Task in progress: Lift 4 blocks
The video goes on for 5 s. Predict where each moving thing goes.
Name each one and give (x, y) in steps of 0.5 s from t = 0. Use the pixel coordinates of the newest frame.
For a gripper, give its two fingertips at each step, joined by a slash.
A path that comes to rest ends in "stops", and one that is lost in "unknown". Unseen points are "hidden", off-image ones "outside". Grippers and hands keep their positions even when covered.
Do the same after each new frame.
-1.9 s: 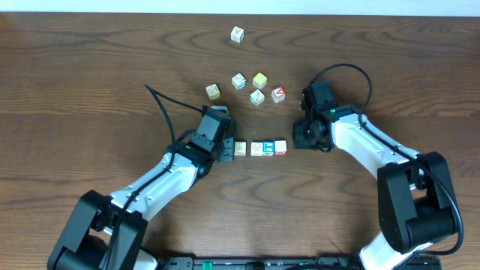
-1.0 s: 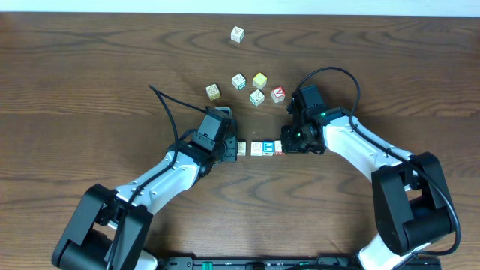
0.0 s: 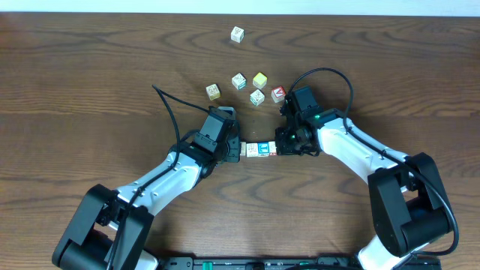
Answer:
robot's left gripper: (239, 140)/(240, 141) (236, 143)/(237, 143) (236, 147)/(237, 147) (238, 146)/(239, 146) (239, 147)/(240, 147) (240, 147)/(241, 148) (238, 147)/(239, 147) (230, 143)/(231, 143) (224, 133)/(225, 133) (230, 125)/(231, 125) (237, 128)/(238, 128)
robot's right gripper: (282, 147)/(282, 147) (282, 147)/(282, 147) (281, 146)/(281, 146) (280, 143)/(280, 143) (280, 144)/(280, 144) (280, 144)/(280, 144) (282, 142)/(282, 142) (283, 136)/(283, 136) (281, 122)/(281, 122) stops

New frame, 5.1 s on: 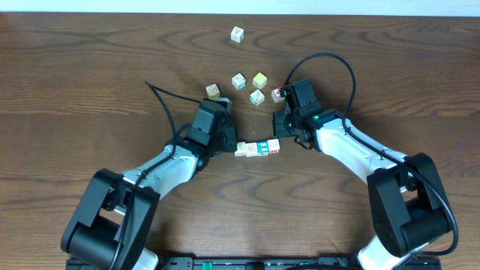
robot's left gripper: (240, 130)/(241, 130) (244, 136)/(245, 136) (244, 136)/(245, 136) (245, 133)/(246, 134) (246, 135)/(247, 135) (246, 137)/(247, 137) (246, 138)/(247, 138) (233, 130)/(234, 130) (229, 141)/(230, 141) (239, 146)/(240, 146) (240, 143)/(241, 143)

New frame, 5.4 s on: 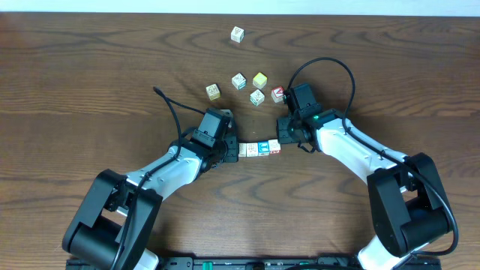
robot's right gripper: (287, 130)/(287, 130) (286, 128)/(286, 128) (278, 128)/(278, 128) (272, 133)/(272, 133) (272, 135)/(272, 135) stops

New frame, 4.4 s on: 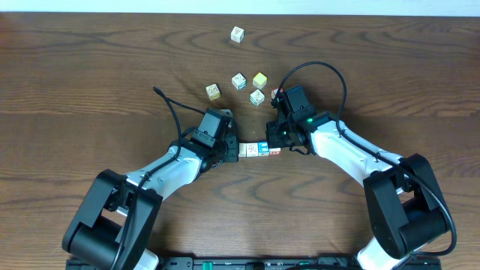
robot's right gripper: (273, 136)/(273, 136) (272, 137)/(272, 137) (269, 138)/(269, 138) (270, 130)/(270, 130) (296, 138)/(296, 138) (291, 143)/(291, 143) (280, 144)/(280, 144) (282, 146)/(282, 146) (280, 146)/(280, 146) stops

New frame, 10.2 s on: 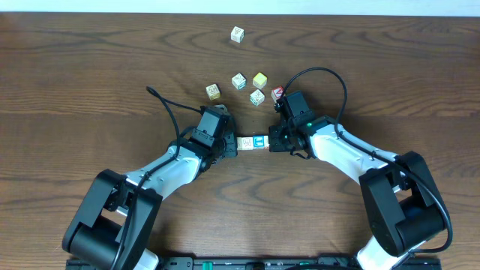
plain white block: (236, 144) (235, 143) (236, 139) (237, 136) (236, 135) (237, 136) (236, 133) (236, 133) (236, 133) (235, 129) (234, 127)
white block with picture: (247, 143) (247, 142) (247, 138) (247, 135) (248, 134) (248, 135) (247, 133) (247, 133) (247, 133) (247, 129) (246, 127)
blue letter block: (259, 143) (258, 140) (258, 138) (259, 135) (259, 133) (259, 133) (259, 133) (259, 132) (259, 132) (259, 129) (258, 127)
white and red block: (269, 142) (269, 140) (269, 137) (270, 135) (270, 131) (270, 132) (270, 132) (270, 132) (270, 132) (271, 129) (270, 127)
robot's left gripper: (237, 139)/(238, 139) (237, 138)/(238, 138) (237, 133)/(238, 133) (237, 129)/(238, 129) (238, 130)/(239, 130) (238, 131)/(239, 131) (237, 128)/(238, 128) (236, 127)/(237, 127) (236, 127)/(237, 127) (236, 123)/(237, 123) (234, 121)/(236, 121)
robot's right gripper: (274, 141)/(274, 141) (274, 139)/(274, 139) (274, 135)/(274, 135) (275, 131)/(275, 131) (276, 128)/(276, 128) (276, 129)/(276, 129) (276, 129)/(276, 129) (275, 130)/(275, 130) (275, 130)/(275, 130) (276, 127)/(276, 127) (275, 125)/(275, 125)

